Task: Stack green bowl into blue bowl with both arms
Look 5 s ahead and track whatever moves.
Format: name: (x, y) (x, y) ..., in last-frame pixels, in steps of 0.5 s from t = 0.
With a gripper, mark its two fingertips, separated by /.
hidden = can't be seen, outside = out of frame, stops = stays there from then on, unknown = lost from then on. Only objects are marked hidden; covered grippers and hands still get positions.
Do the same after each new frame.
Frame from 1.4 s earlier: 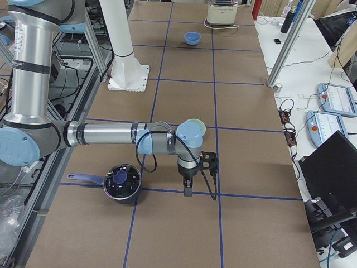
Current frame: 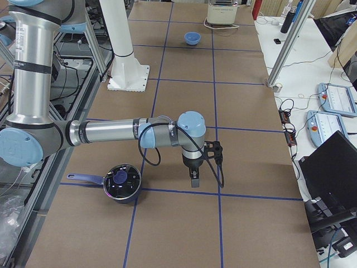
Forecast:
blue bowl: (192, 39) (192, 39) (192, 39) (192, 39) (192, 39) (192, 39) (194, 40) (195, 47) (194, 64) (192, 72) (193, 76)
robot's left gripper: outside outside (207, 1)/(202, 4) (199, 20)/(196, 24) (195, 28)/(191, 33) (193, 33)/(191, 35) (192, 35)/(192, 35) (198, 42)/(198, 42) (195, 61)/(195, 61) (194, 68)/(194, 68) (195, 70)/(194, 70)
robot's right gripper: (193, 166)/(194, 185) (204, 157)/(210, 175) (204, 148)/(211, 166) (203, 137)/(206, 154) stops

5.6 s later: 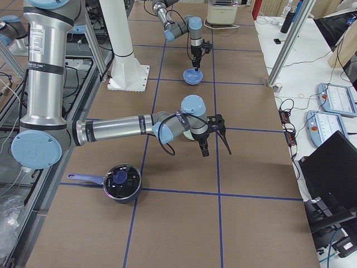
green bowl: (194, 130) (194, 130) (194, 130) (194, 130) (194, 130) (195, 123) (200, 105) (205, 87) (203, 79) (198, 76) (193, 73)
robot's left gripper: (197, 69)/(195, 71) (205, 49)/(201, 54) (215, 14)/(210, 20) outside outside outside outside stops
robot's right gripper: (202, 138)/(206, 154) (201, 135)/(204, 151) (197, 129)/(200, 144) (192, 127)/(195, 140) (192, 131)/(195, 142) (193, 136)/(194, 139) (198, 127)/(199, 128) (207, 93)/(207, 94) (199, 72)/(199, 73) (193, 75)/(193, 76) (191, 79)/(191, 79)

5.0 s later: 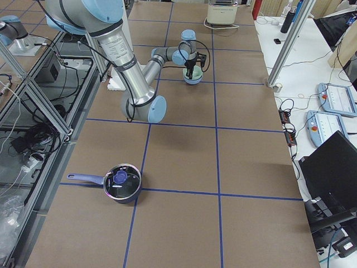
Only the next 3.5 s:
robot's right gripper: (191, 79)/(191, 79) (191, 79)/(191, 80) (193, 77)/(192, 81) (205, 74)/(203, 84) (223, 93)/(224, 104) (221, 133)/(225, 149) (194, 174)/(195, 194) (182, 183)/(181, 203)

